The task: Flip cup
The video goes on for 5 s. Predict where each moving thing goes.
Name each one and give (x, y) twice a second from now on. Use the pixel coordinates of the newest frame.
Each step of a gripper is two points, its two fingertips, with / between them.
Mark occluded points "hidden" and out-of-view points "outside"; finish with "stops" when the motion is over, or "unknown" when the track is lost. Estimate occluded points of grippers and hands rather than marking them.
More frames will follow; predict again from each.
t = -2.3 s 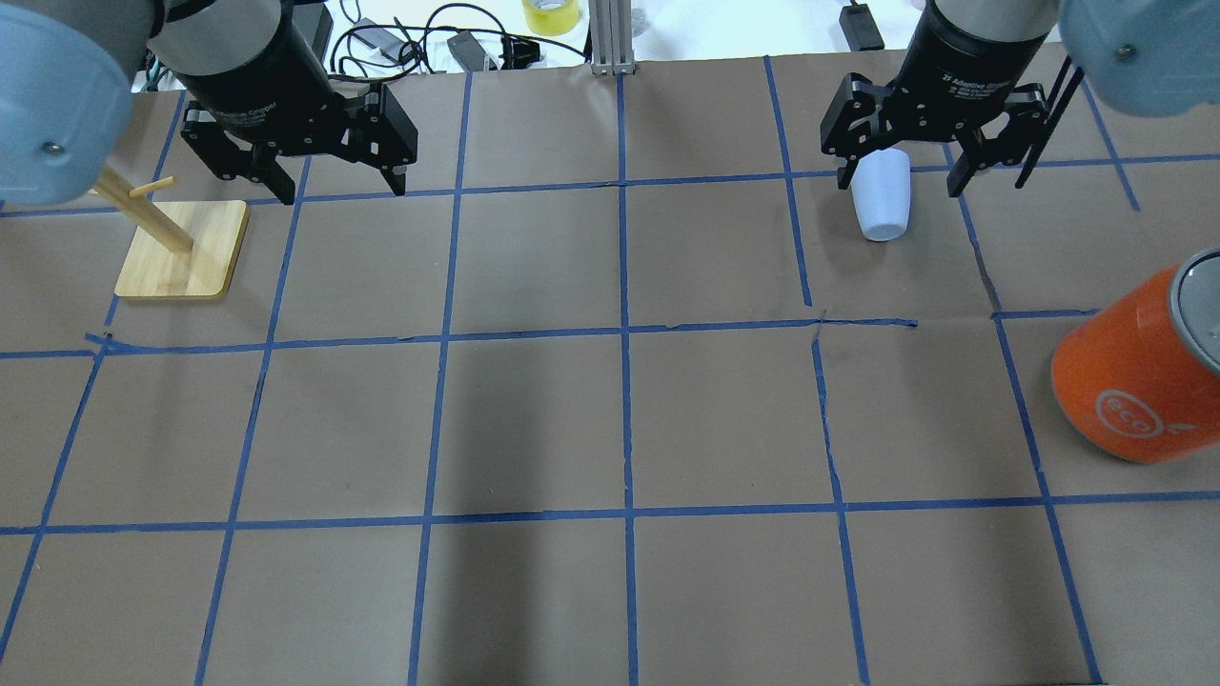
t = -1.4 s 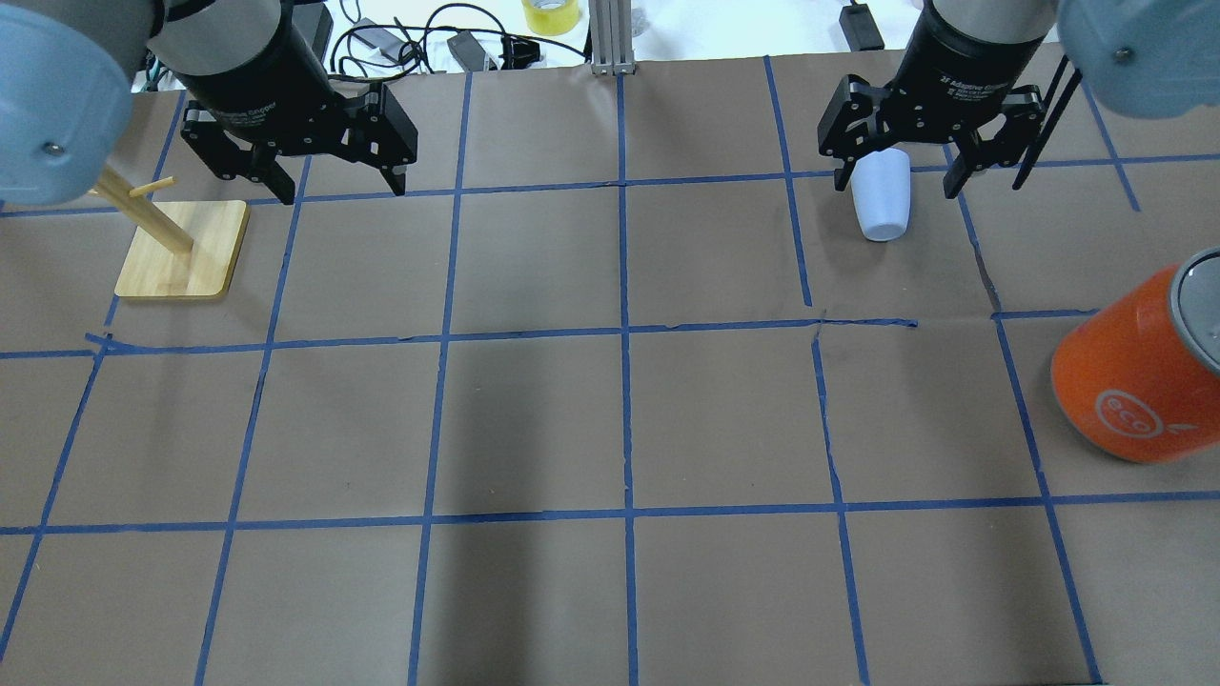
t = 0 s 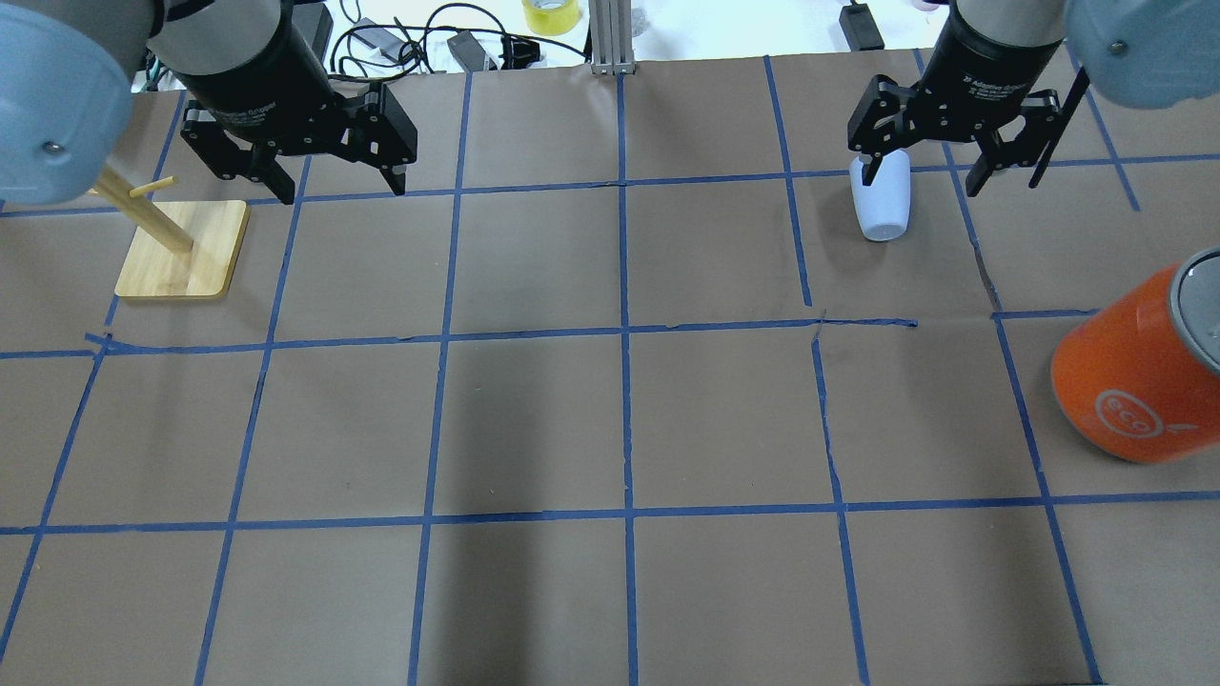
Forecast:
pale blue cup: (881, 194) (881, 194) (881, 194) (881, 194) (882, 195) (884, 196) (888, 189) (843, 170) (718, 191) (650, 220) (582, 249)
robot's right gripper: (871, 178)/(966, 188) (894, 172)/(979, 174) (868, 190)/(941, 192) (858, 201)/(926, 206) (857, 203)/(922, 209) (856, 198)/(918, 203) (862, 191)/(915, 192) (814, 177)/(866, 163) (703, 212)/(744, 179) (648, 234)/(666, 185) (590, 273)/(588, 222)

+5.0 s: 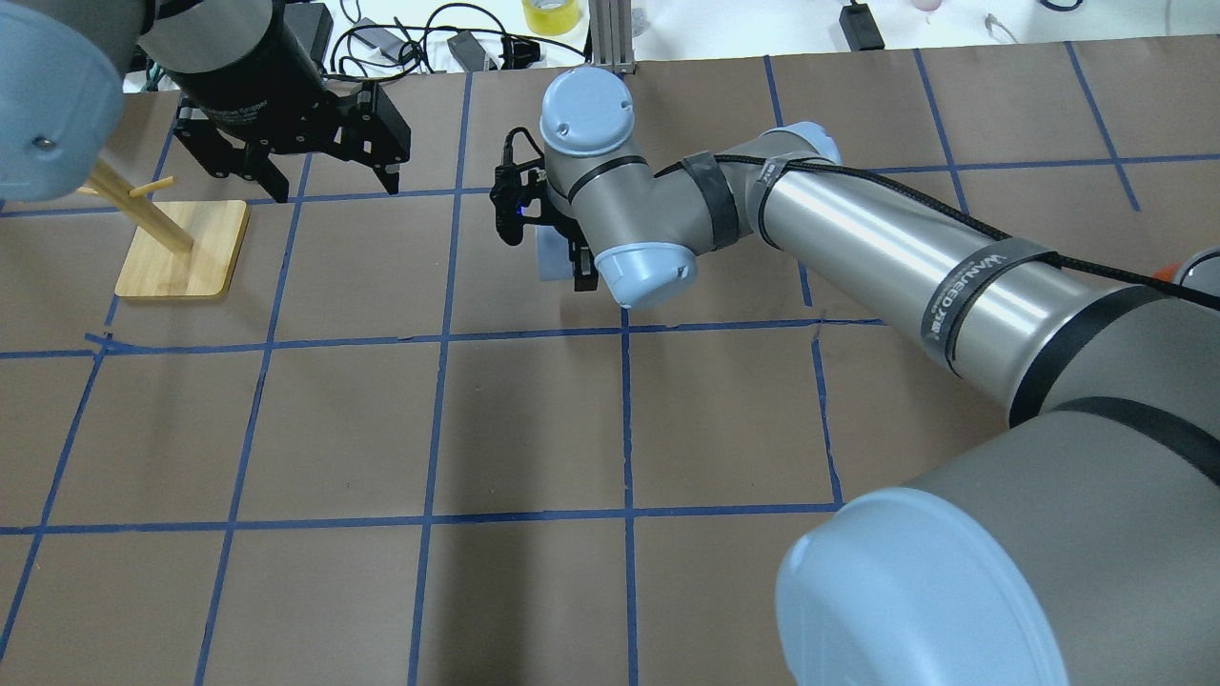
pale blue cup: (576, 252) (563, 273) (555, 290) (557, 301) stops
robot's left gripper: (290, 195)/(390, 185) (290, 195)/(391, 185) (291, 195)/(391, 185) (292, 195)/(392, 185) (292, 195)/(392, 185) (292, 195)/(392, 185) (278, 196)/(376, 184) (291, 202)/(382, 186) (349, 219)/(426, 197) (425, 260)/(481, 234) (480, 277)/(523, 247)
robot's right gripper: (586, 277)/(583, 226) (569, 303)/(563, 254) (564, 313)/(557, 264) (566, 324)/(559, 275) (560, 321)/(552, 261) (568, 284)/(582, 220) (649, 239)/(707, 194) (751, 221)/(832, 213) (821, 197)/(909, 206) (860, 196)/(958, 207) (870, 207)/(972, 219)

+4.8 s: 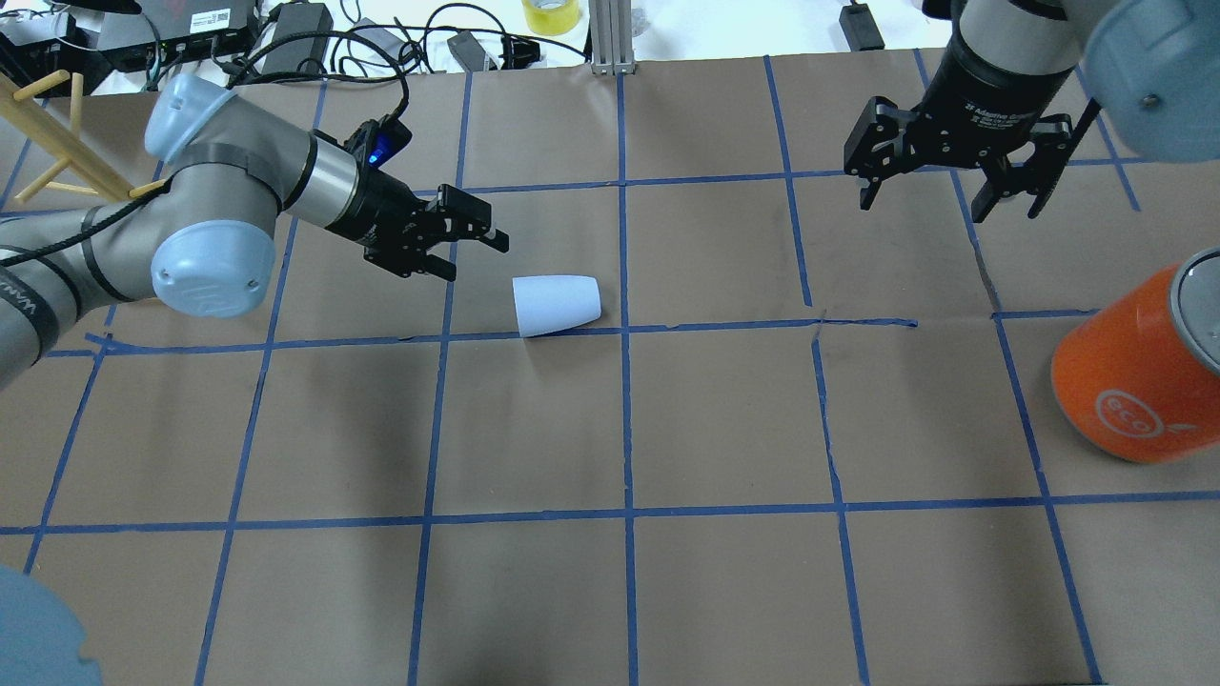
pale blue cup: (557, 305) (557, 305) (557, 305) (559, 304) (560, 301) (551, 281) (475, 258) (427, 241) (395, 227) (363, 213) (355, 211)
robot's left gripper: (458, 272)/(507, 244) (495, 282)/(535, 252) (517, 302)/(552, 269) (539, 296)/(564, 268) (554, 283)/(560, 277) (552, 262)/(554, 260) (493, 239)/(495, 237) (427, 219)/(430, 218) (395, 192)/(399, 193) (377, 204)/(380, 205) (372, 213)/(376, 215)

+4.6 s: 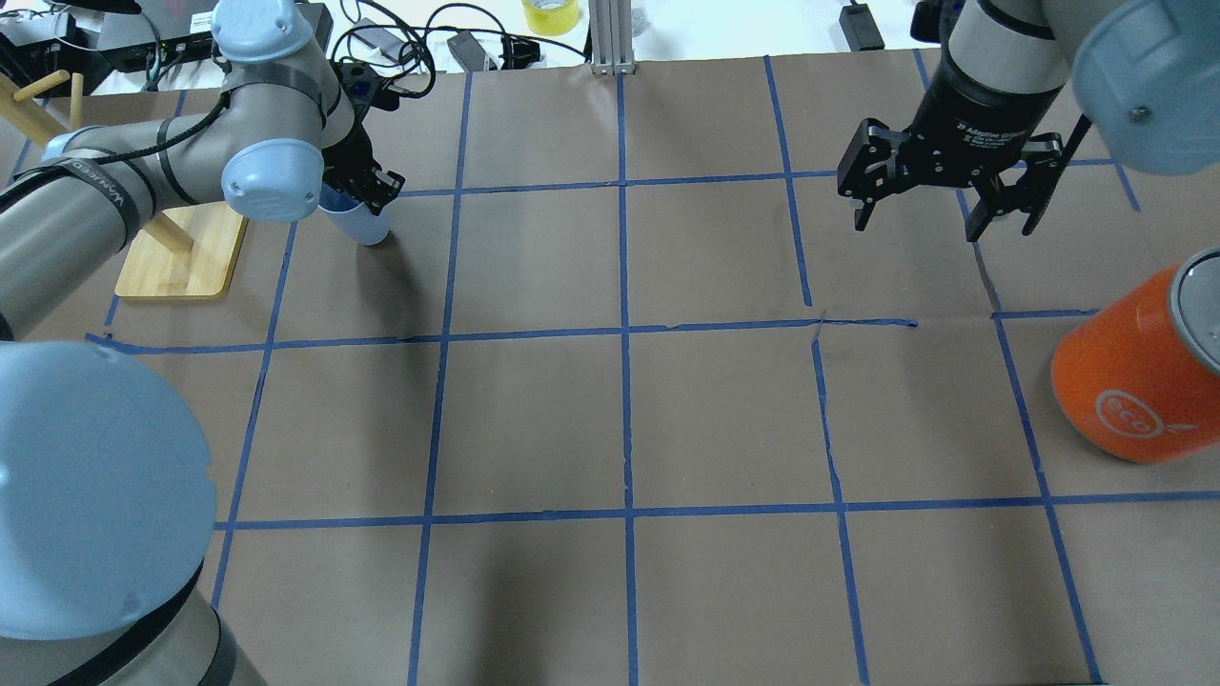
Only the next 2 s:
robot's left gripper: (374, 208)/(378, 209) (363, 211)/(380, 216) (327, 197)/(384, 210) (308, 195)/(386, 199) (268, 207)/(365, 200)

